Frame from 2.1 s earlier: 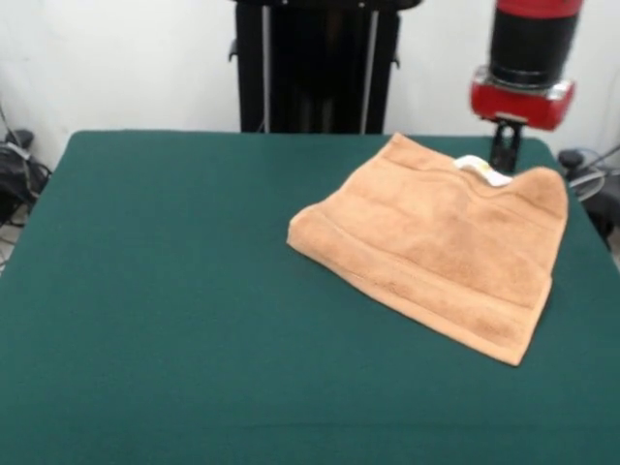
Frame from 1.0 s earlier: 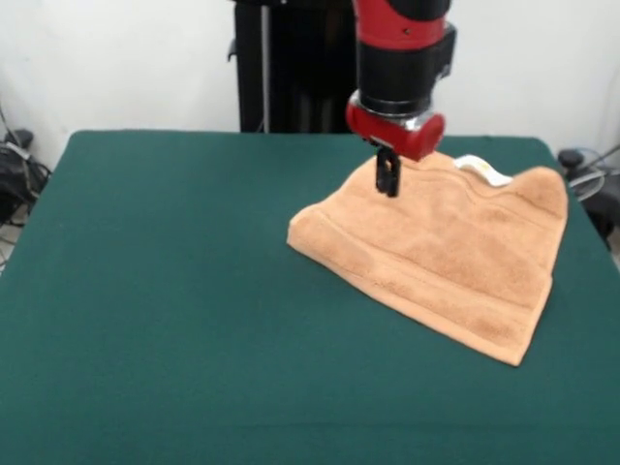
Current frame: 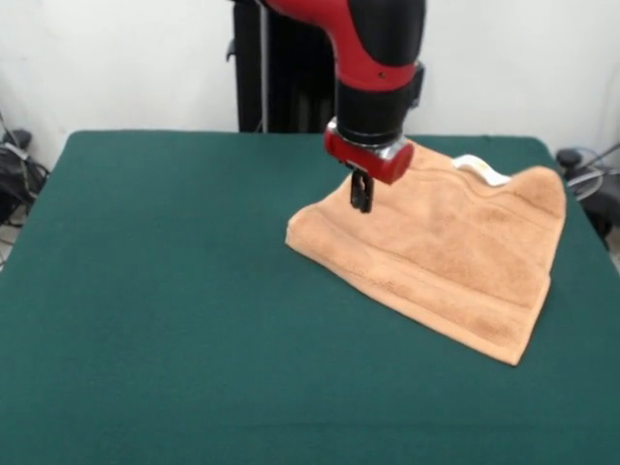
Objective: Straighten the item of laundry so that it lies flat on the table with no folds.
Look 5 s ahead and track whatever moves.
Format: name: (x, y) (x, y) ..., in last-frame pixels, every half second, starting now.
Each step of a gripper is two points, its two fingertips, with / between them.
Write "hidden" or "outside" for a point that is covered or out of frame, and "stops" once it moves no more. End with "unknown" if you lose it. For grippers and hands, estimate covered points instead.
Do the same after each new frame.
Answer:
orange towel: (447, 243) (447, 243) (447, 243) (447, 243) (447, 243) (440, 247) (416, 251) (401, 253) (394, 254) (389, 255) (380, 256)
black two-finger gripper: (356, 207)/(366, 212) (349, 216)/(359, 221) (349, 217)/(359, 222) (349, 218)/(359, 223) (348, 218)/(359, 223) (336, 224)/(348, 228) (309, 231)/(321, 235) (294, 236)/(306, 240) (287, 239)/(299, 243) (281, 241)/(294, 245) (273, 243)/(286, 246)

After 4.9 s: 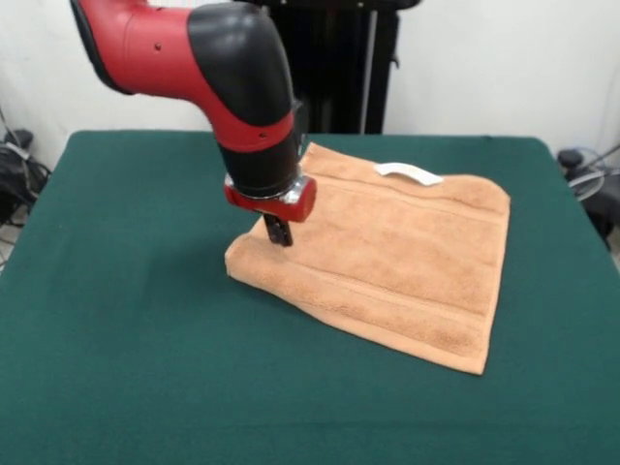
orange towel: (382, 256) (375, 257) (372, 257) (366, 258) (334, 263) (299, 269) stops
black two-finger gripper: (274, 242)/(288, 246) (267, 244)/(280, 247) (264, 245)/(276, 248) (257, 245)/(270, 248) (225, 251)/(238, 254) (184, 266)/(198, 269) (161, 275)/(176, 278) (201, 268)/(217, 270) (271, 252)/(286, 253) (269, 262)/(283, 263) (265, 273)/(278, 274)

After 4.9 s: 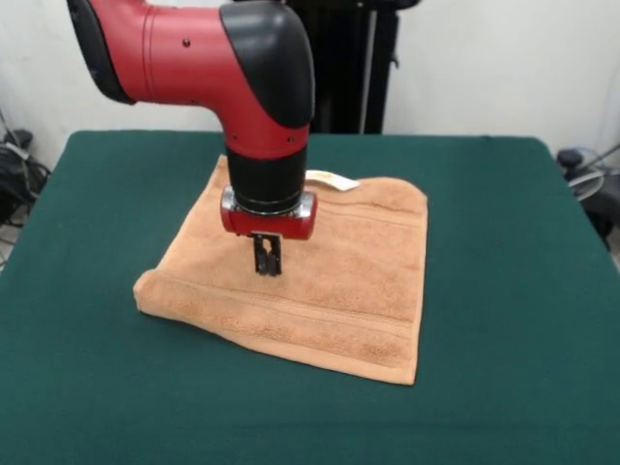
orange towel: (297, 270) (297, 270) (297, 270) (297, 270) (297, 270) (297, 270) (297, 270) (298, 270) (306, 271) (317, 271) (322, 271)
black two-finger gripper: (262, 273)/(275, 275) (296, 265)/(309, 267) (364, 240)/(376, 242) (365, 239)/(377, 241) (351, 248)/(363, 251) (351, 248)/(363, 251) (352, 248)/(363, 251) (353, 248)/(365, 250) (368, 246)/(381, 249) (379, 247)/(391, 250) (382, 248)/(394, 251)

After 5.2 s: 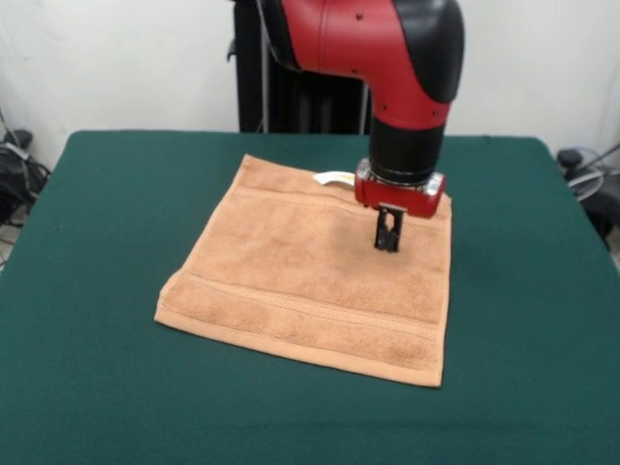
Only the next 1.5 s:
black two-finger gripper: (380, 249)/(392, 252) (387, 233)/(399, 236) (399, 200)/(411, 201) (383, 201)/(394, 203)

